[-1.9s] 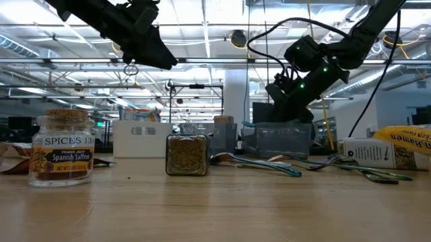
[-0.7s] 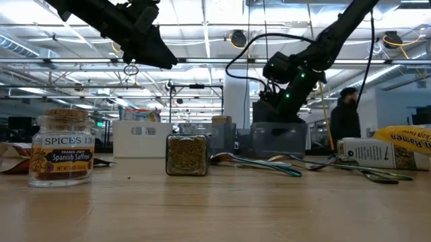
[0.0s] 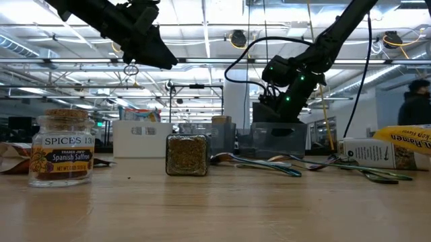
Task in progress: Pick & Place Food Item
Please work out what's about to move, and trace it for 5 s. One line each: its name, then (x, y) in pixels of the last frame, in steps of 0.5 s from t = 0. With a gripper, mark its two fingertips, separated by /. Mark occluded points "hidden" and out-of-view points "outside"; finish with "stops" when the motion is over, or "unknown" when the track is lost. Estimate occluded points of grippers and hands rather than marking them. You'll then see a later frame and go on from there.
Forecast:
robot's left gripper: (173, 67)/(179, 63) (173, 67)/(179, 63) (172, 70)/(177, 67) (173, 72)/(178, 66) (190, 91)/(193, 85) (194, 106)/(200, 96) (172, 103)/(185, 91) (174, 99)/(194, 90) (165, 119)/(191, 112) (171, 119)/(197, 112) (167, 122)/(201, 113)
robot's right gripper: (267, 145)/(268, 145) (264, 142)/(268, 143) (255, 102)/(260, 104) (254, 62)/(256, 68) (281, 30)/(275, 42) (298, 30)/(284, 53) (314, 78)/(292, 94) (340, 85)/(309, 100) (343, 93)/(311, 103) (353, 115)/(319, 121) (410, 117)/(353, 130)

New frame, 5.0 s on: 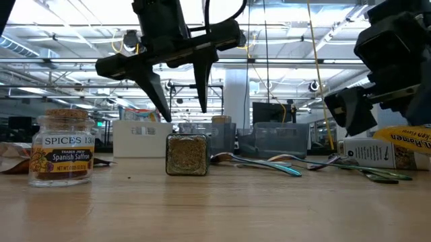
green-labelled spice jar: (188, 155) (199, 153) (198, 155) (188, 154) (173, 147) (160, 111) (196, 40) (270, 21) (290, 21) (288, 38) (284, 54)
robot's left gripper: (167, 122)/(201, 113) (171, 129)/(226, 111) (170, 153)/(222, 140) (168, 165)/(217, 155) (154, 164)/(189, 160) (117, 115)/(142, 115) (190, 53)/(213, 37) (264, 29)/(289, 5) (281, 33)/(305, 8) (270, 64)/(288, 41) (261, 82)/(276, 59)
robot's right gripper: (410, 117)/(353, 130) (418, 116)/(357, 129) (416, 115)/(355, 127) (409, 106)/(349, 118) (407, 103)/(347, 114) (343, 66)/(306, 82) (336, 6)/(298, 34) outside/(297, 14) outside (306, 5)/(277, 40) (301, 37)/(276, 65)

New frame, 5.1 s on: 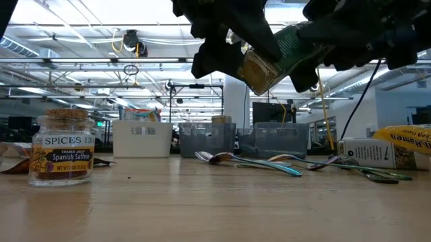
green-labelled spice jar: (284, 57) (280, 59) (279, 61) (279, 68) (274, 40) (244, 32) (219, 59) (208, 80) (203, 93) (203, 99) (202, 105)
robot's left gripper: (261, 83)/(275, 60) (259, 84)/(273, 61) (258, 86)/(278, 57) (226, 62)/(236, 40) (168, 11)/outside (162, 39)/(159, 16) (160, 53)/(156, 30) (163, 61)/(161, 40) (169, 77)/(166, 56) (172, 80)/(166, 58) (173, 82)/(168, 60)
robot's right gripper: (297, 34)/(273, 63) (295, 42)/(275, 65) (293, 44)/(276, 64) (287, 63)/(277, 78) (284, 32)/(281, 42) (246, 20)/(247, 26) (218, 55)/(220, 59) (213, 82)/(216, 84) (204, 87)/(206, 89) (203, 93)/(204, 94) (203, 100)/(204, 101)

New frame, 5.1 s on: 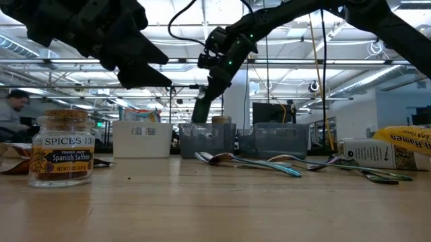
green-labelled spice jar: (202, 106) (201, 100) (208, 99) (216, 102) (222, 123) (224, 131) (226, 132) stops
robot's left gripper: (173, 82)/(168, 60) (181, 81)/(184, 75) (180, 74)/(186, 74) (176, 87)/(179, 81) (185, 95)/(186, 88) (187, 103)/(186, 95) (188, 99)/(187, 91) (188, 100)/(186, 92) (187, 99)/(185, 91) (188, 99)/(186, 90) (145, 100)/(137, 92)
robot's right gripper: (204, 103)/(205, 104) (204, 95)/(202, 97) (206, 85)/(203, 88) (218, 96)/(217, 97) (226, 120)/(225, 121) (227, 126)/(227, 126) (227, 126)/(227, 126) (228, 127)/(228, 126) (227, 123)/(227, 123) (229, 108)/(230, 109) (231, 53)/(232, 62)

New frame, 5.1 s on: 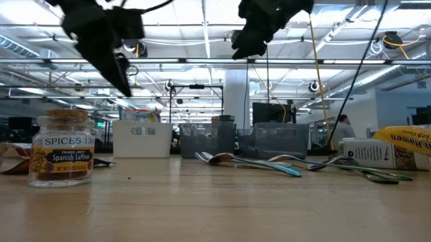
brown snack pouch: (47, 159) (47, 159) (47, 159) (47, 159) (61, 154) (85, 145) (108, 137) (153, 90) (202, 34) (209, 24) (211, 18)
robot's left gripper: (132, 97)/(123, 86) (81, 108)/(74, 90) (74, 132)/(84, 122) (72, 152)/(91, 128) (67, 167)/(88, 144) (67, 167)/(78, 156) (113, 127)/(113, 126) (177, 7)/(177, 7) outside outside outside
robot's right gripper: (232, 46)/(233, 57) outside/(244, 22) (261, 29)/(250, 53) (276, 17)/(259, 46) (276, 22)/(260, 49) (276, 22)/(259, 48) outside/(257, 28) (261, 4)/(252, 26) outside/(236, 2) outside/(235, 8) outside/(235, 5)

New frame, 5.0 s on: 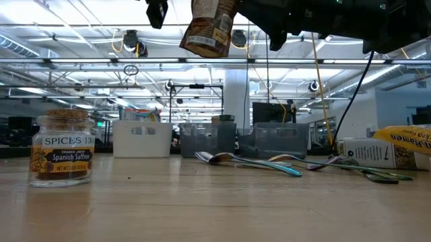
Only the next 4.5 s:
brown snack pouch: (211, 18) (211, 27) (213, 55) (201, 69) (193, 61) (193, 58) (197, 61) (197, 59) (194, 73) (196, 79)
robot's left gripper: outside outside (207, 4)/outside (199, 33)/(200, 12) (192, 47)/(193, 29) (191, 48)/(191, 34) (187, 45)/(187, 44) (187, 41)/(187, 40) (186, 56)/(186, 56) (193, 62)/(193, 62)
robot's right gripper: outside/(235, 5) (236, 5)/(236, 5) (232, 35)/(232, 35) (217, 52)/(217, 52) (208, 37)/(208, 37) (207, 36)/(207, 36) (207, 35)/(207, 35) (206, 31)/(206, 34) (218, 14)/(215, 29) (256, 31)/(252, 47)

